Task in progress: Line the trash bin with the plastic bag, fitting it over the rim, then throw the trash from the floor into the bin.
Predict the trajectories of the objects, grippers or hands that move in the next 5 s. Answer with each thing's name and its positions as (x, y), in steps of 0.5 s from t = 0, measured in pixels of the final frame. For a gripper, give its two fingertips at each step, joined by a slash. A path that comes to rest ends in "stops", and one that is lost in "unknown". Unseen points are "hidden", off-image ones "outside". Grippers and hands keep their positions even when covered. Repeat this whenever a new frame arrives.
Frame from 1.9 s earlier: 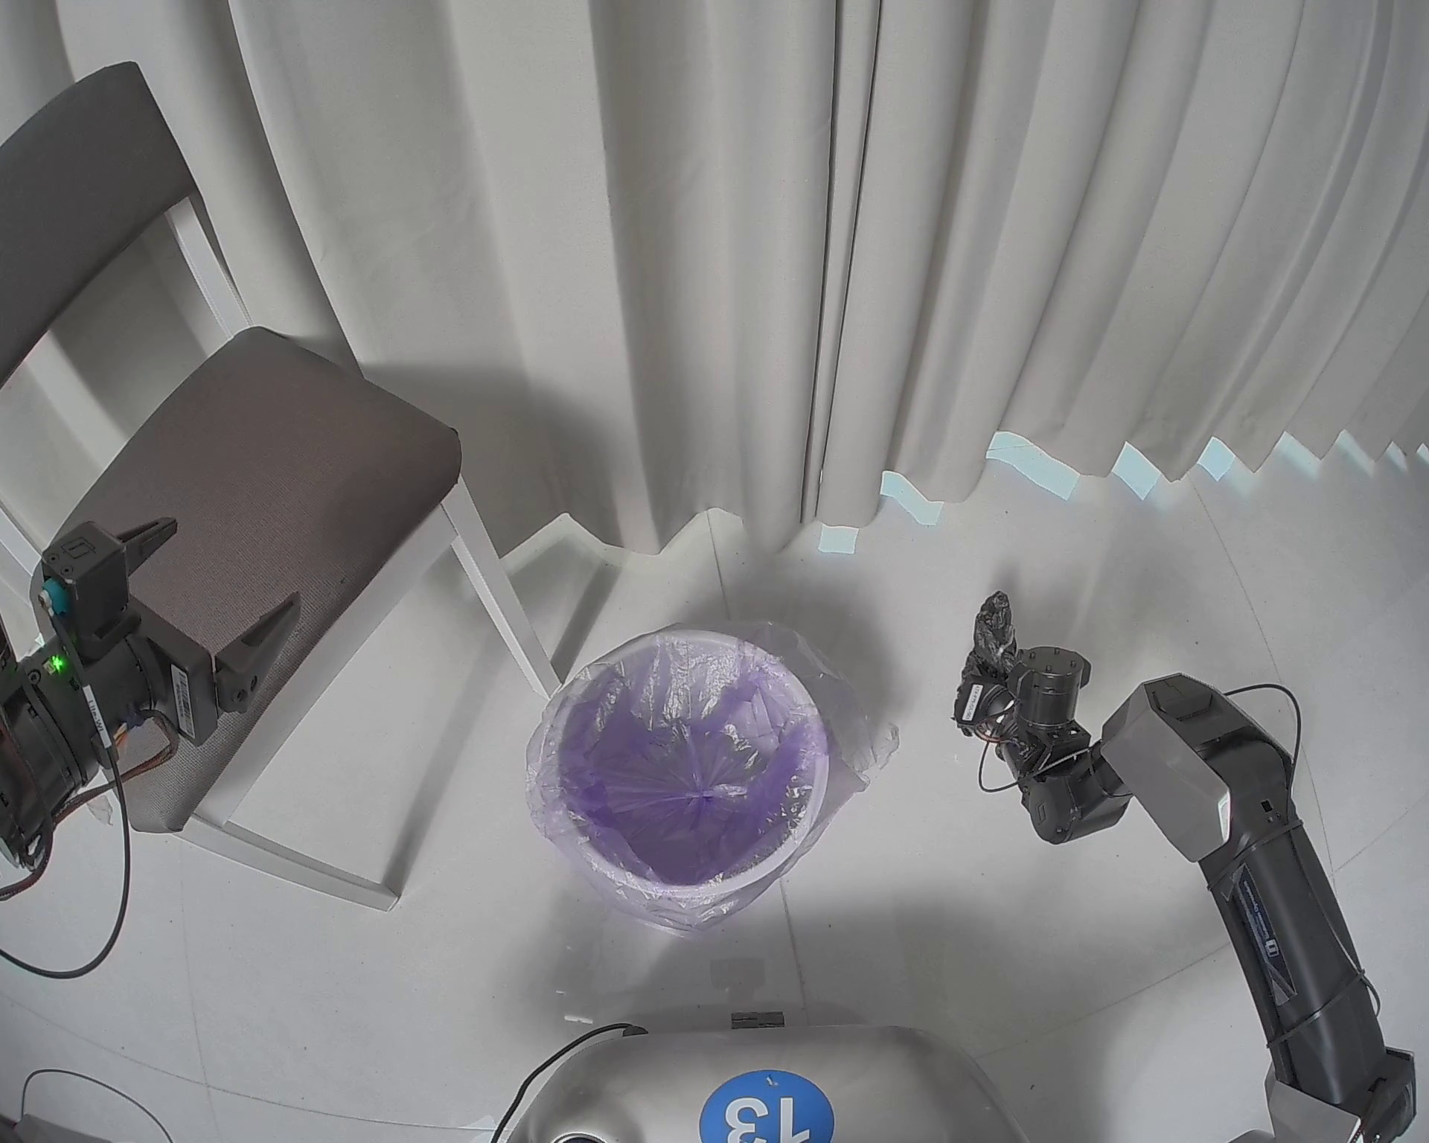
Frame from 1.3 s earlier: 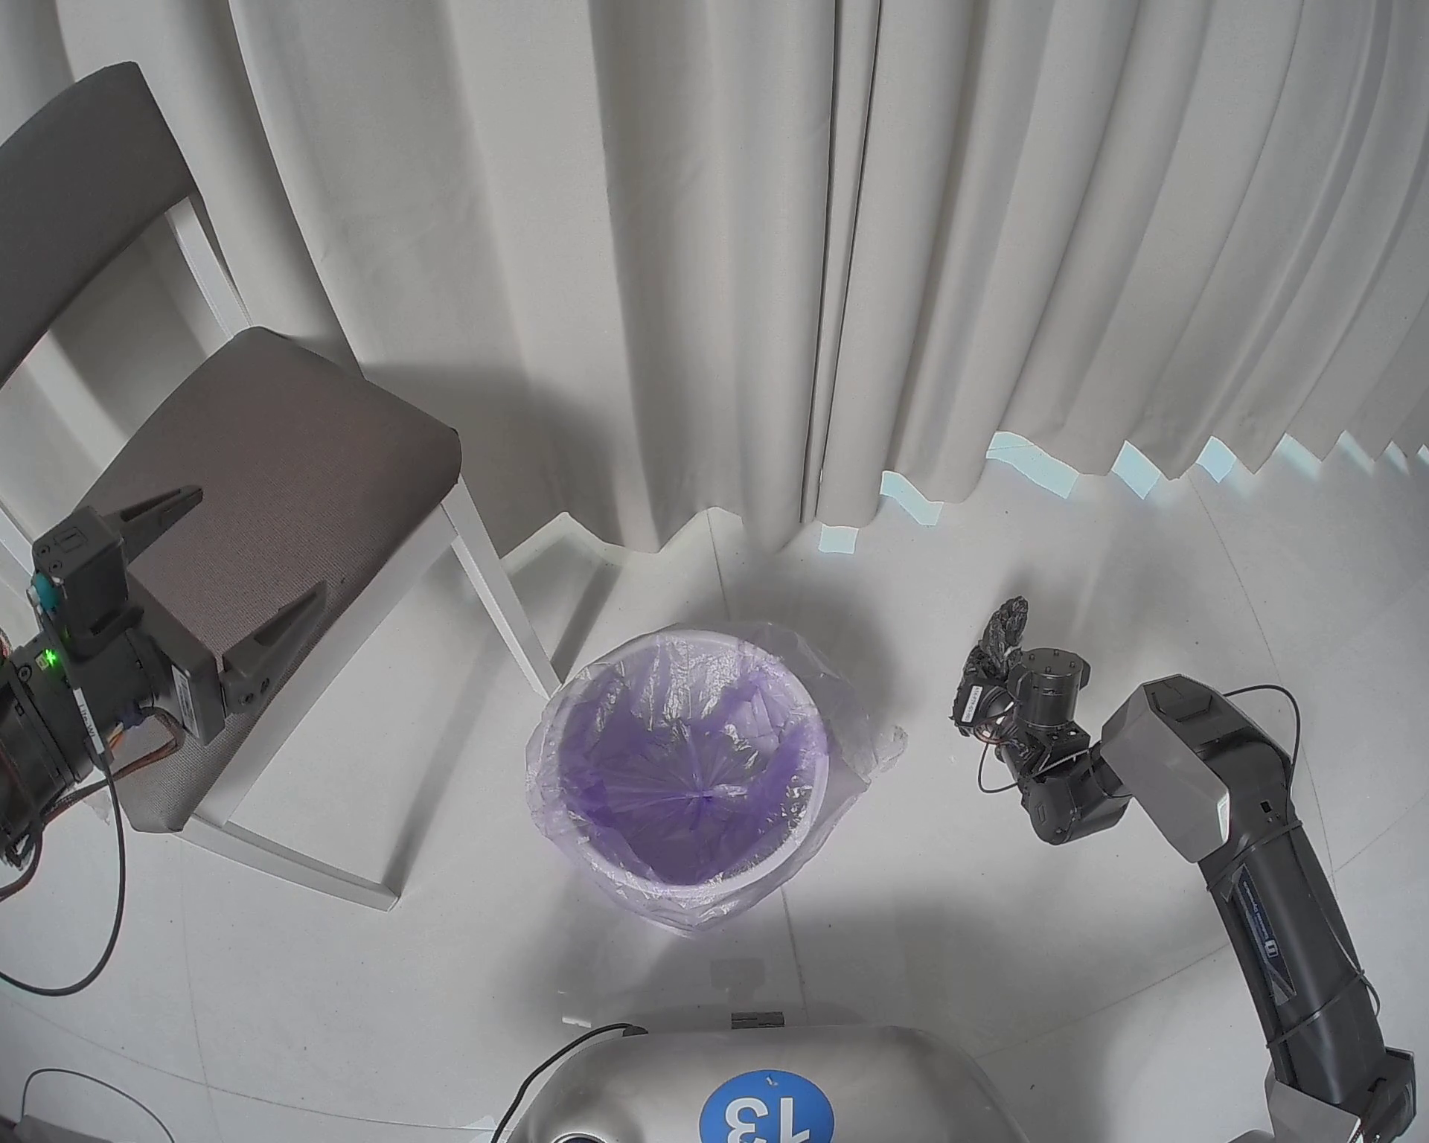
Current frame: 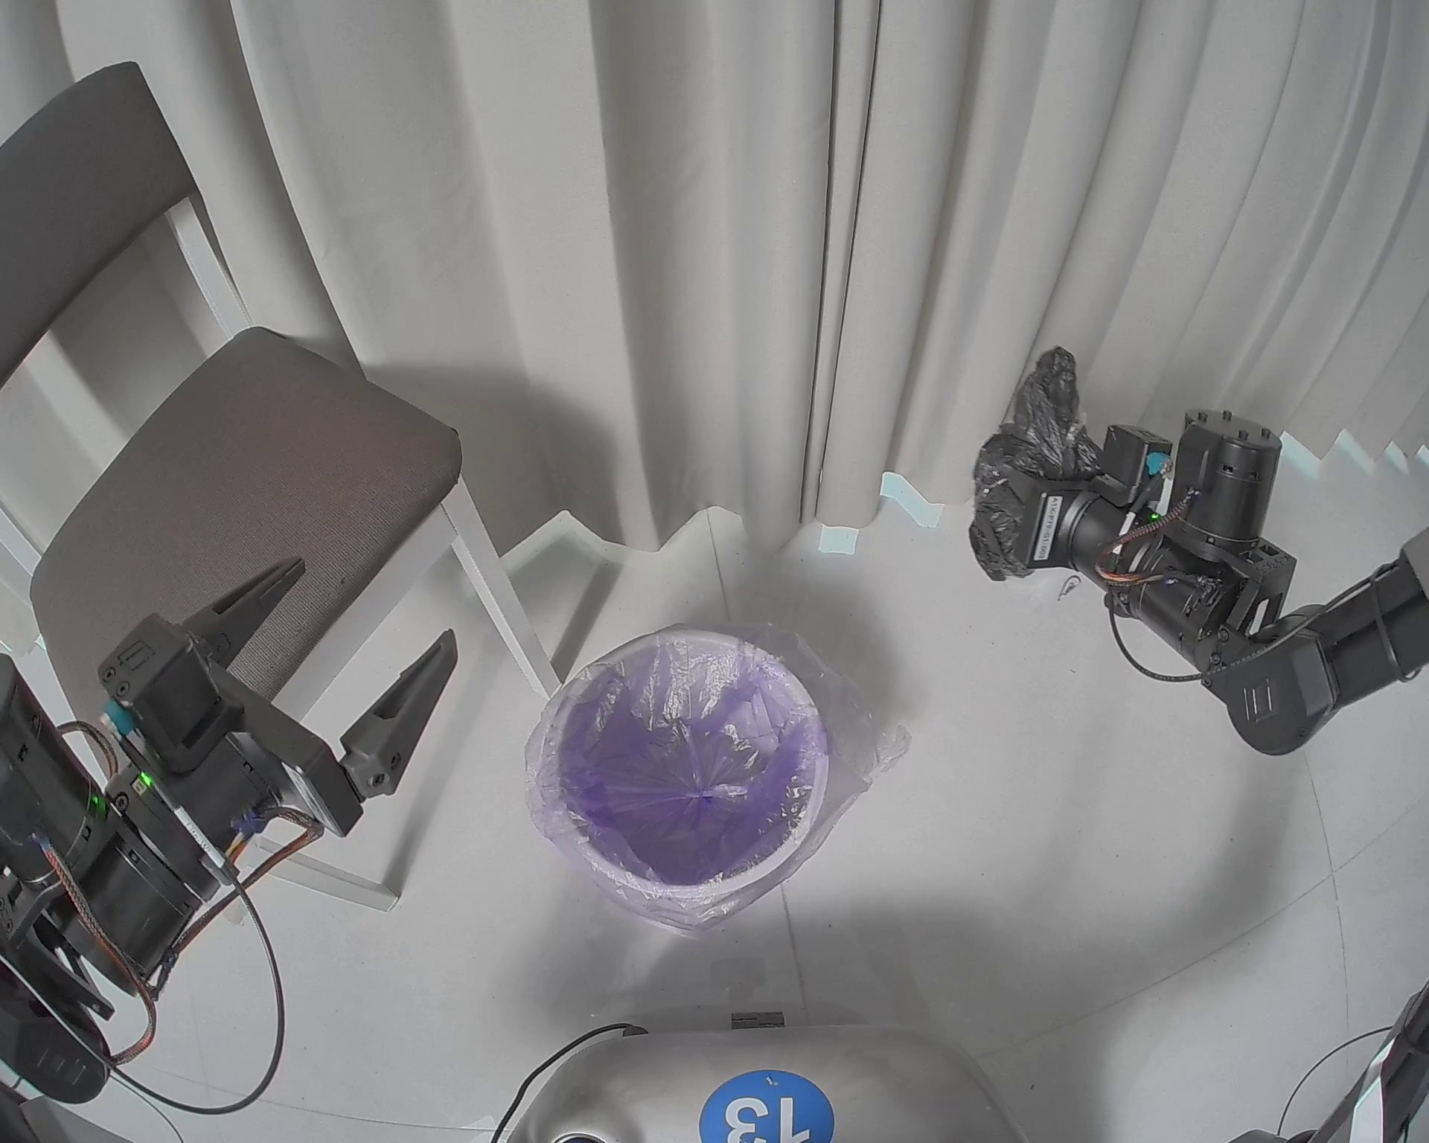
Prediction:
crumpled black plastic bag: (1032, 442) (903, 533) (774, 624) (645, 714) (656, 700) (668, 685) (641, 750) (662, 709) (693, 658) (690, 645) (698, 685)
robot's left gripper: (297, 575)/(443, 654) (207, 572)/(345, 646) (168, 563)/(303, 632) (158, 563)/(291, 628) (161, 569)/(292, 633) (166, 573)/(295, 638) (165, 572)/(295, 638) (167, 574)/(297, 640) (175, 586)/(304, 653) (178, 588)/(307, 656) (181, 594)/(310, 664)
robot's right gripper: (999, 470)/(1006, 470) (806, 565)/(815, 562) (669, 673)/(677, 669) (643, 768)/(651, 764) (648, 724)/(655, 722) (672, 676)/(679, 674) (635, 798)/(642, 794) (688, 711)/(694, 709) (688, 685)/(695, 683) (682, 690)/(689, 688) (688, 724)/(696, 722)

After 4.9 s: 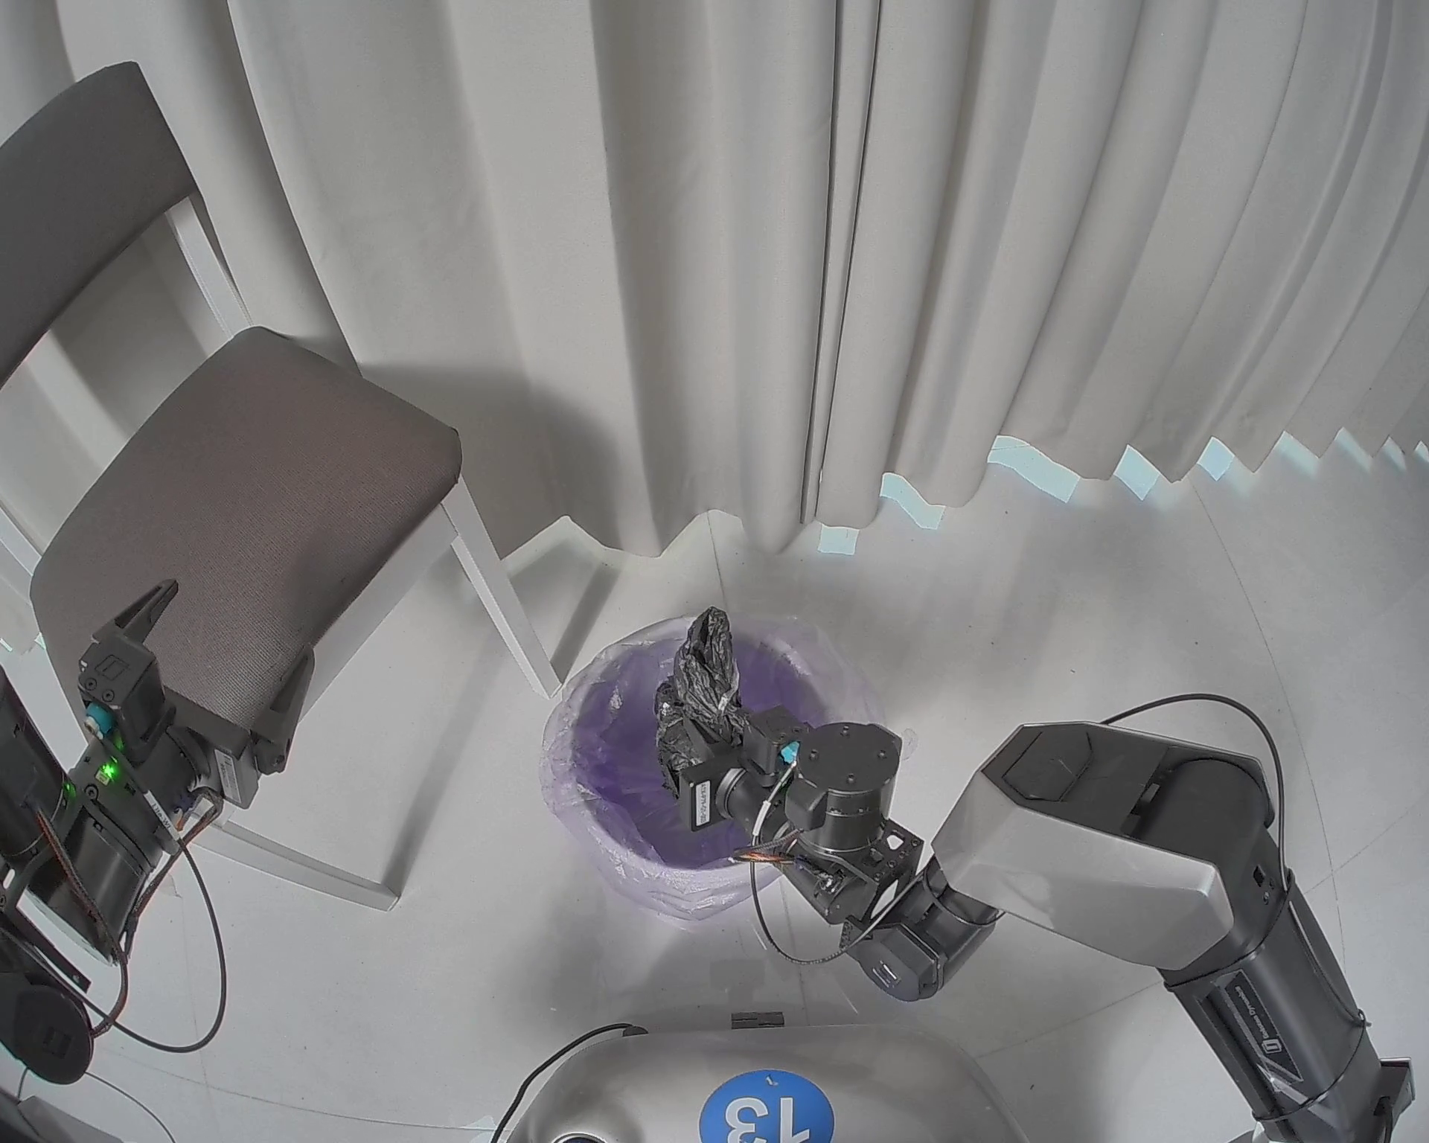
crumpled black plastic bag: (699, 681) (693, 693) (685, 670) (685, 672) (656, 766) stops
robot's left gripper: (180, 593)/(309, 662) (184, 598)/(313, 670) (188, 601)/(316, 673) (190, 604)/(318, 676) (191, 607)/(319, 679) (234, 624)/(360, 716) (307, 691)/(432, 804) (326, 721)/(447, 836) (329, 737)/(449, 852) (339, 754)/(456, 868) (365, 739)/(474, 850)
robot's right gripper: (687, 718)/(694, 715) (671, 725)/(678, 722) (670, 697)/(678, 695) (666, 700)/(689, 693) (626, 716)/(730, 681) (649, 716)/(754, 672) (843, 748)/(920, 660) (865, 840)/(911, 735) (832, 839)/(871, 741) (826, 782)/(840, 746) (827, 765)/(828, 761)

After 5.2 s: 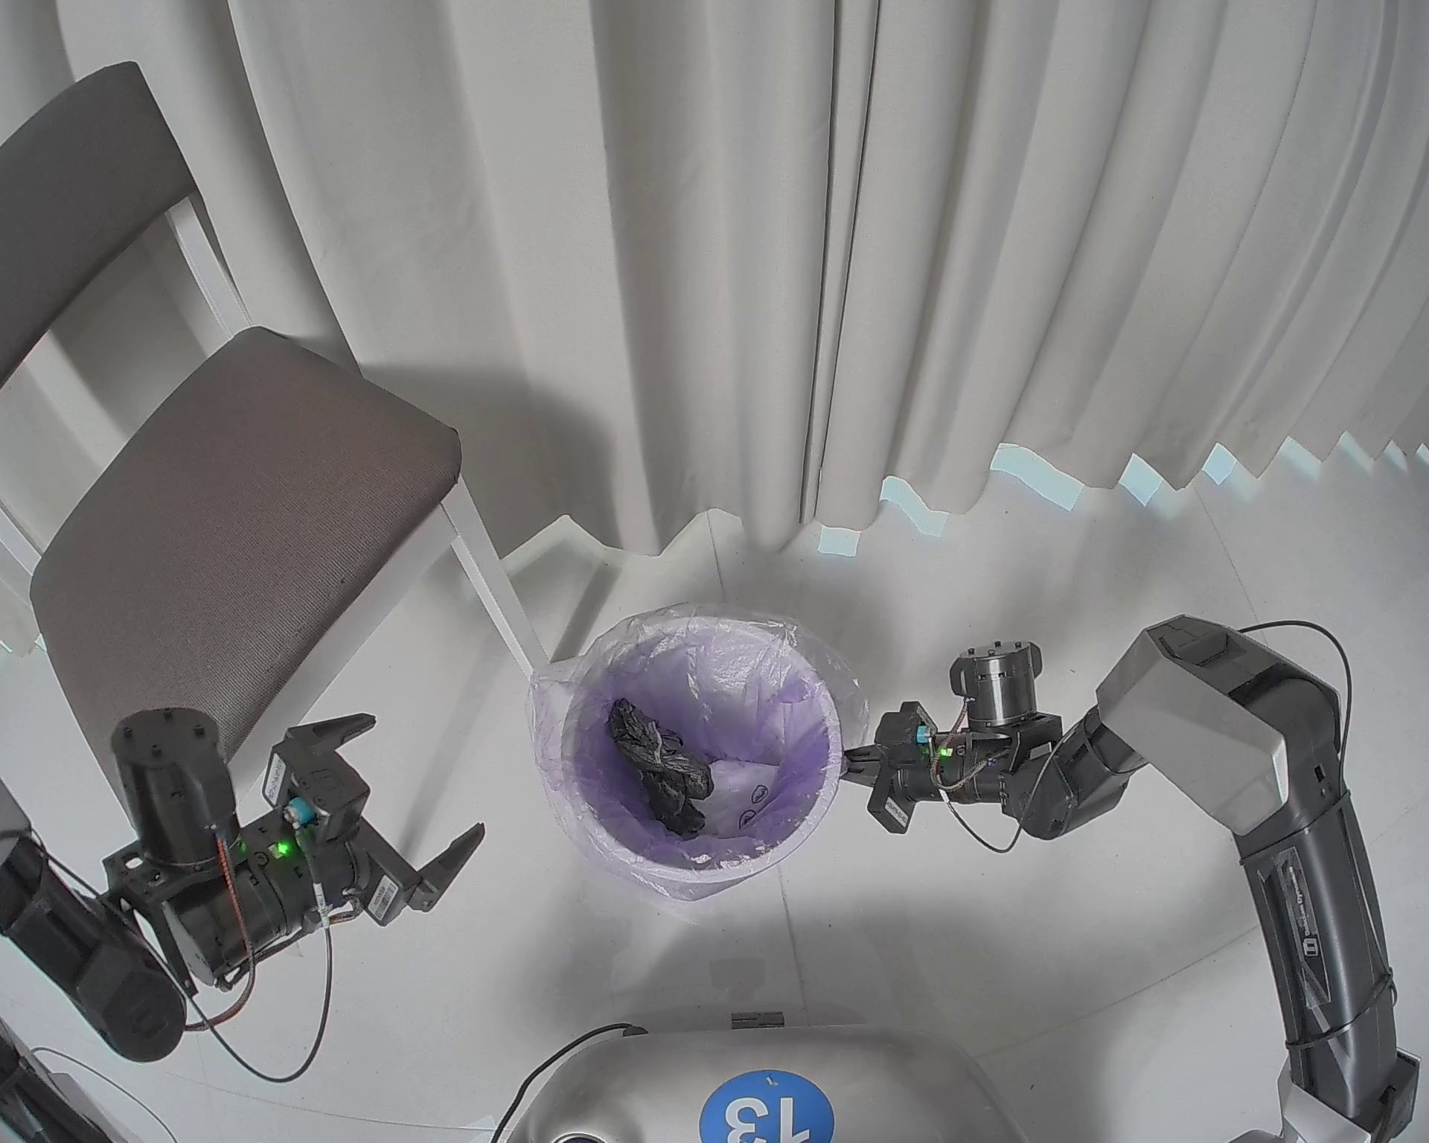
white chair with brown-grey cushions: (225, 505) (225, 505) (225, 505) (225, 505) (230, 502) (247, 496) (226, 505) (196, 510) stops
robot's left gripper: (382, 734)/(480, 839) (420, 720)/(506, 819) (430, 732)/(509, 829) (451, 668)/(496, 780) (483, 655)/(519, 762) (537, 658)/(568, 763) (444, 683)/(479, 783) (452, 720)/(486, 823) (485, 728)/(516, 840) (543, 699)/(569, 806) (552, 690)/(576, 794)
robot's right gripper: (823, 766)/(825, 762) (816, 772)/(824, 753) (819, 808)/(844, 720) (911, 750)/(933, 655) (970, 733)/(995, 635) (1002, 741)/(1026, 643) (1000, 746)/(1024, 647) (1000, 750)/(1024, 650) (1002, 753)/(1026, 653) (1015, 746)/(1039, 646) (1045, 725)/(1072, 623)

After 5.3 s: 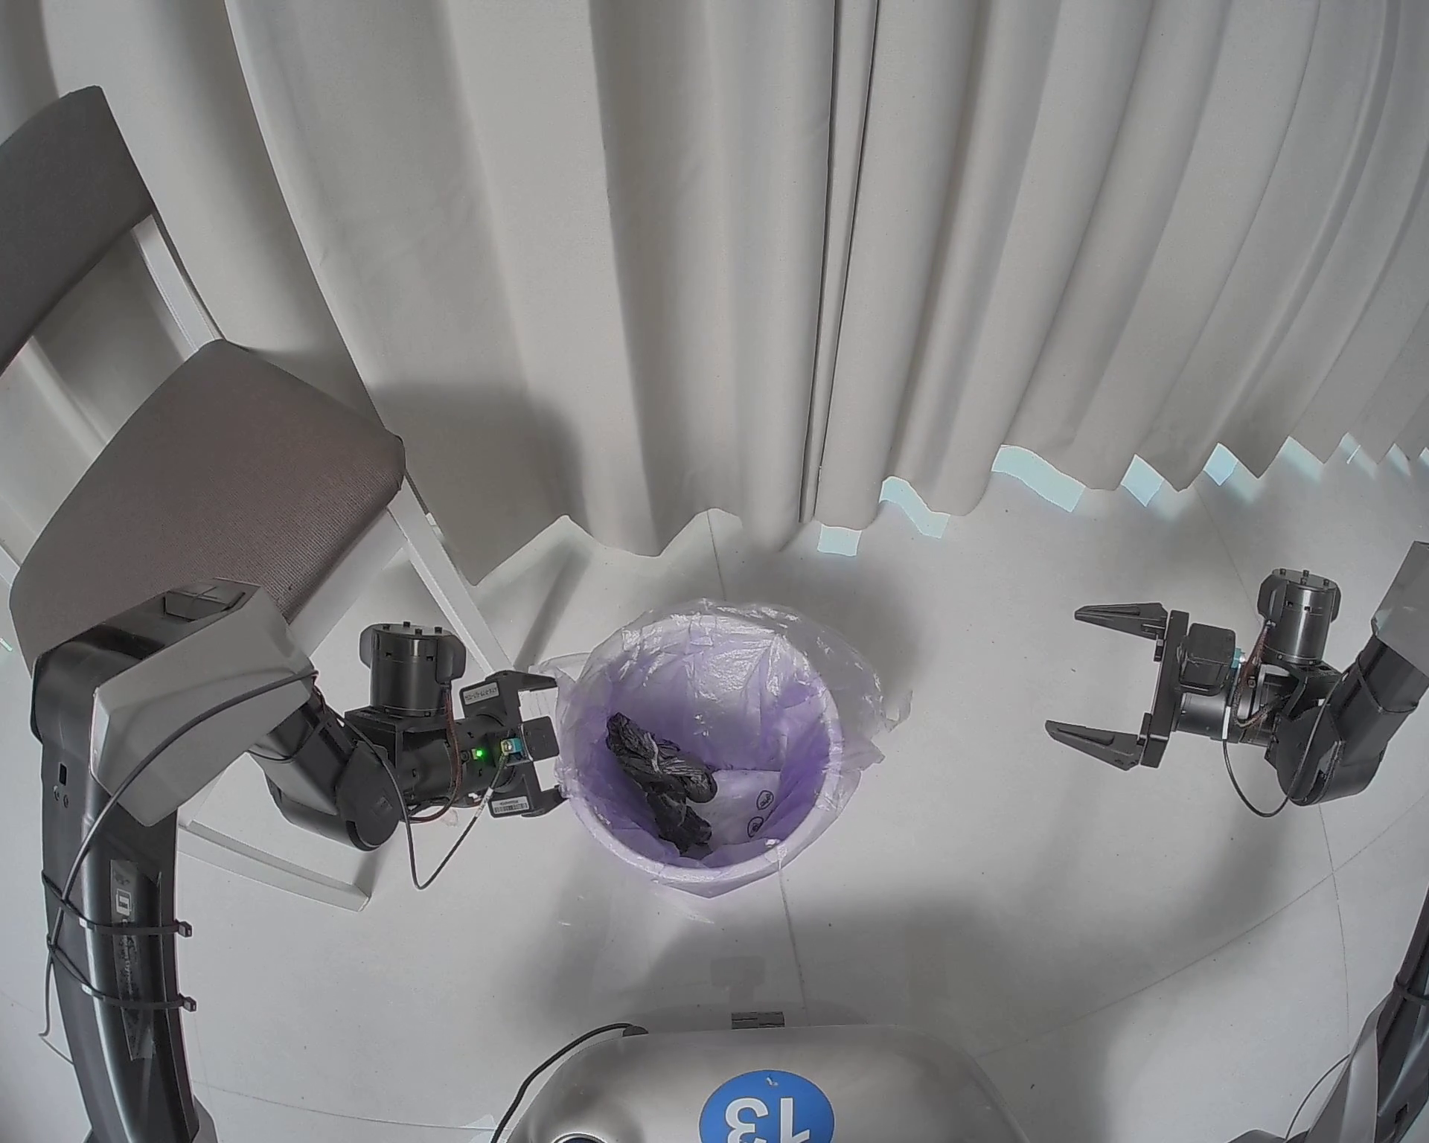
robot's left gripper: (560, 701)/(578, 779) (564, 762)/(565, 767) (531, 681)/(554, 779) (550, 648)/(570, 753) (570, 660)/(585, 740) (573, 714)/(574, 718) (580, 746)/(581, 751) (558, 753)/(560, 758) (575, 754)/(577, 758) (589, 746)/(591, 750) (565, 702)/(598, 786)
robot's right gripper: (1052, 723)/(1080, 619) (1054, 730)/(1082, 624) (1052, 726)/(1080, 620) (1051, 725)/(1078, 619) (1048, 729)/(1075, 624) (1046, 742)/(1074, 639) (1042, 755)/(1069, 654) (1050, 759)/(1076, 661) (1048, 765)/(1074, 669) (1043, 776)/(1069, 682) (1036, 782)/(1062, 689)

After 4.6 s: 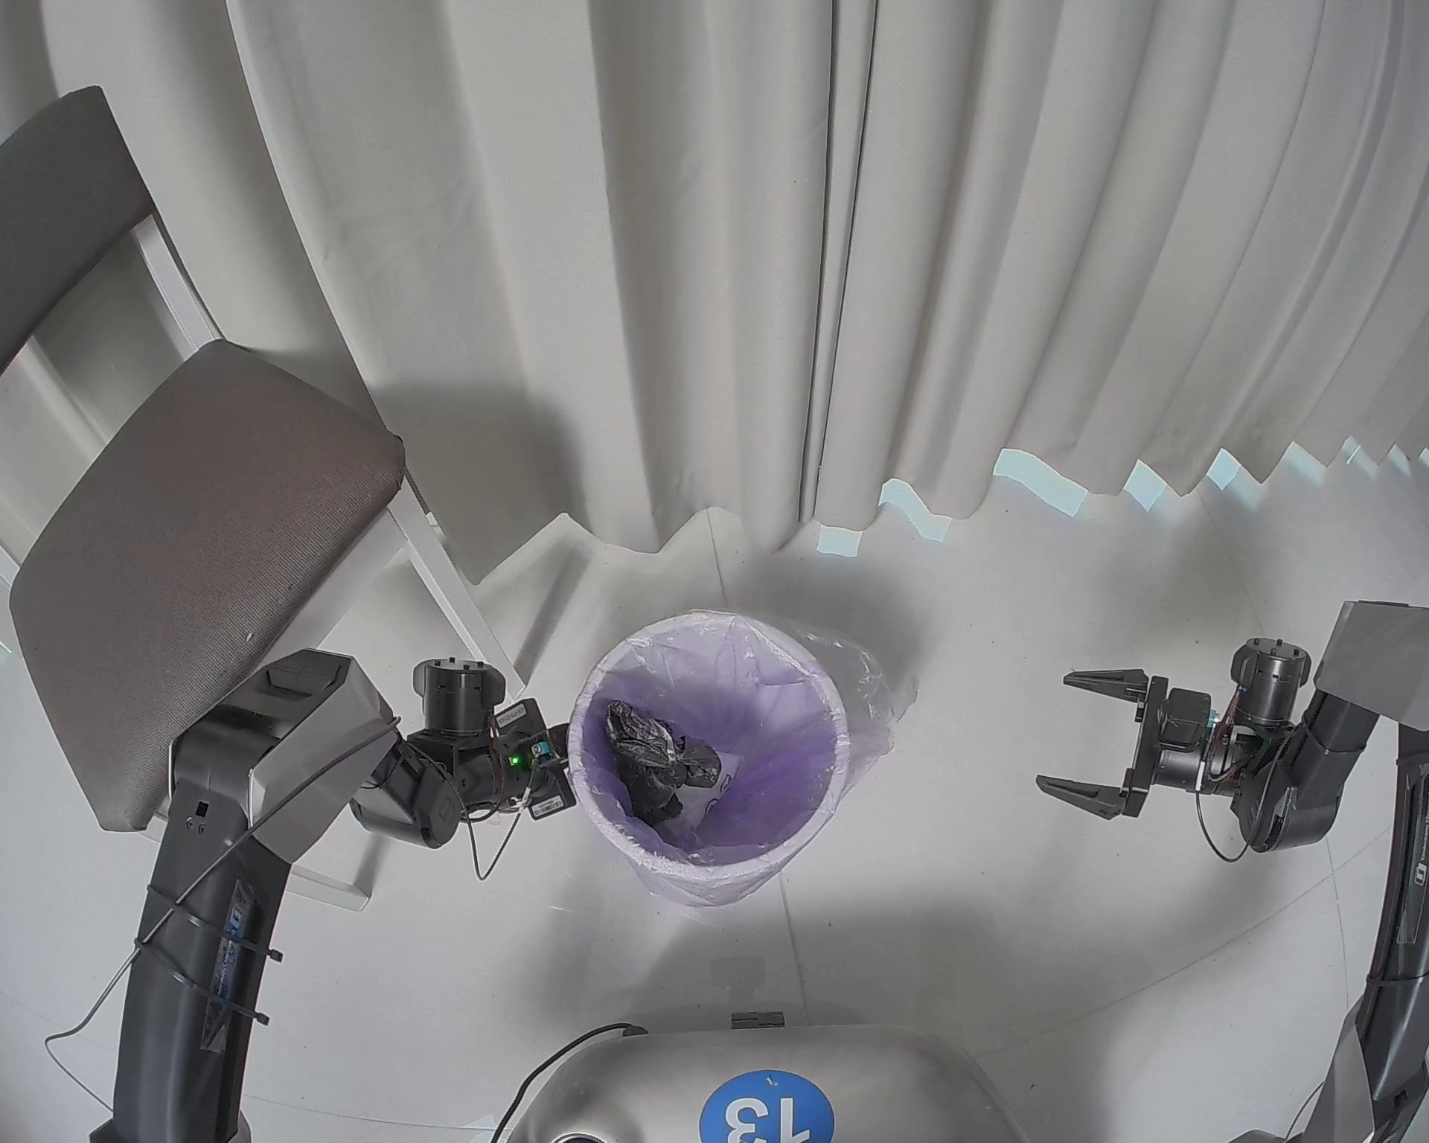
robot's left gripper: (589, 747)/(591, 753) (564, 701)/(597, 786) (530, 694)/(566, 781) (504, 656)/(540, 747) (543, 573)/(582, 671) (596, 540)/(637, 643) (633, 510)/(679, 617) (623, 429)/(717, 512) (441, 405)/(565, 434) (263, 454)/(380, 467) (27, 436)/(128, 417)
robot's right gripper: (1041, 776)/(1067, 683) (1037, 781)/(1063, 687) (1040, 788)/(1067, 692) (1049, 765)/(1080, 673) (1054, 746)/(1089, 658) (1058, 730)/(1102, 644) (1070, 722)/(1121, 638) (1110, 660)/(1188, 620) (1134, 626)/(1219, 607) (1160, 593)/(1244, 585) (1312, 404)/(1388, 421)

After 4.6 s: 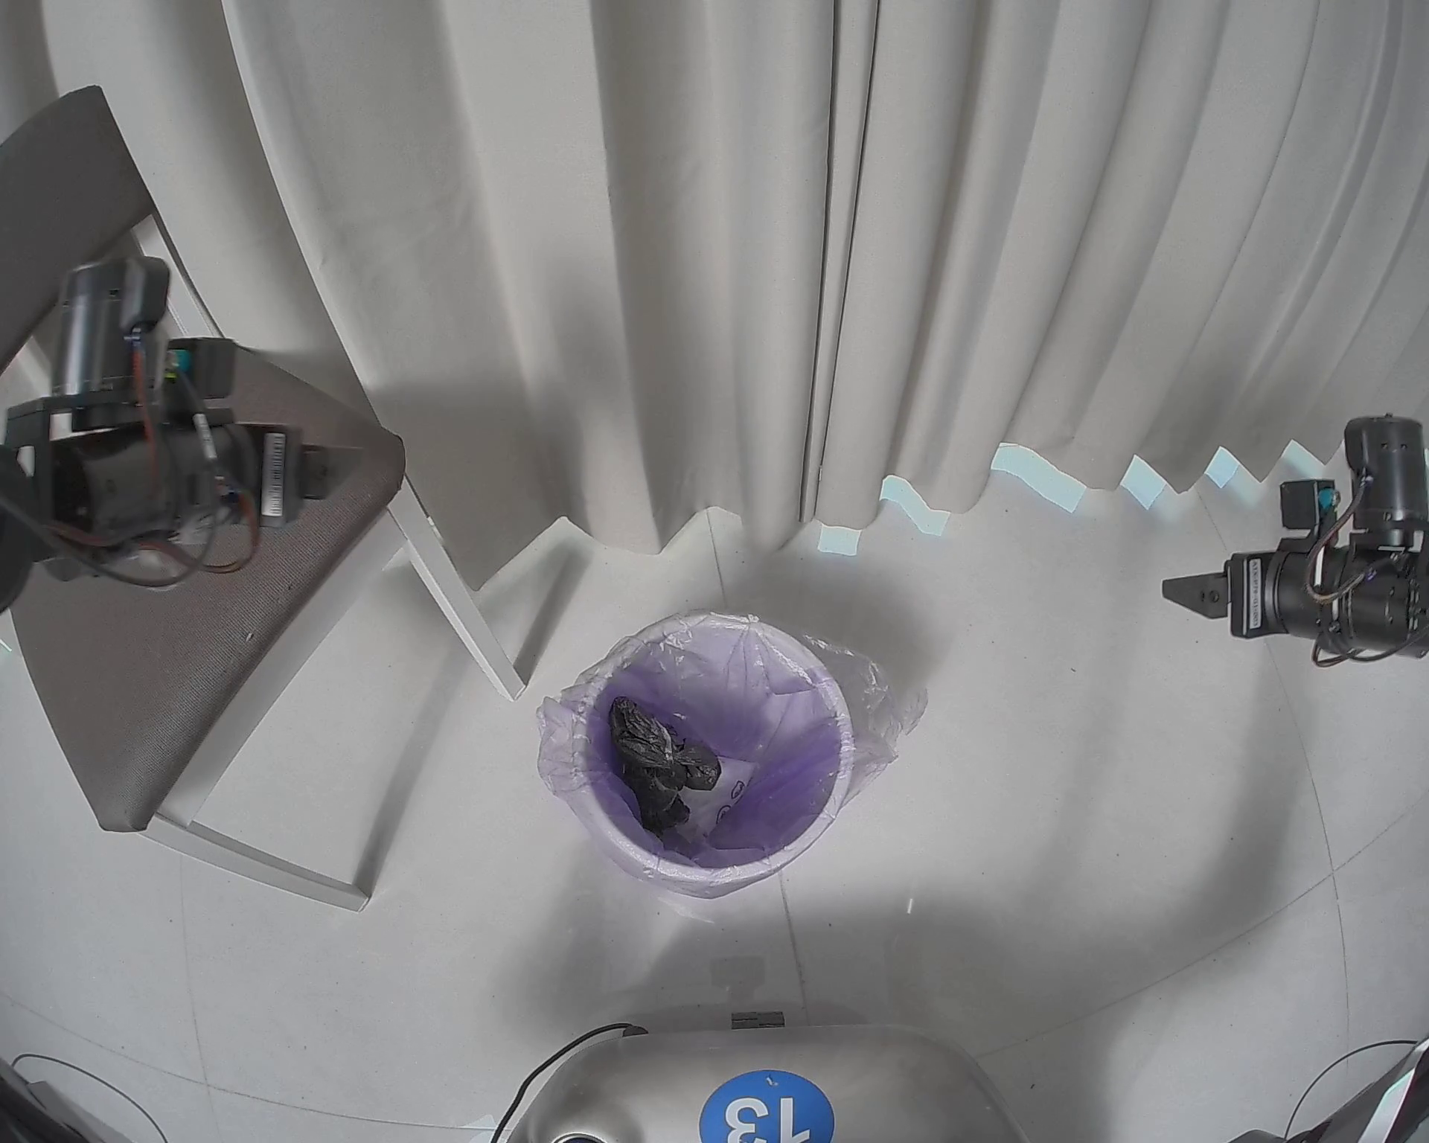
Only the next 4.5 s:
robot's left gripper: (210, 456)/(325, 463) outside/(78, 426) outside outside outside outside outside/(28, 937) (75, 956)/(180, 1014) stops
robot's right gripper: (1181, 577)/(1265, 571) (1359, 372)/(1428, 396) outside outside outside outside outside (1329, 986)/(1414, 898) (1340, 967)/(1418, 907) (1341, 966)/(1418, 907)

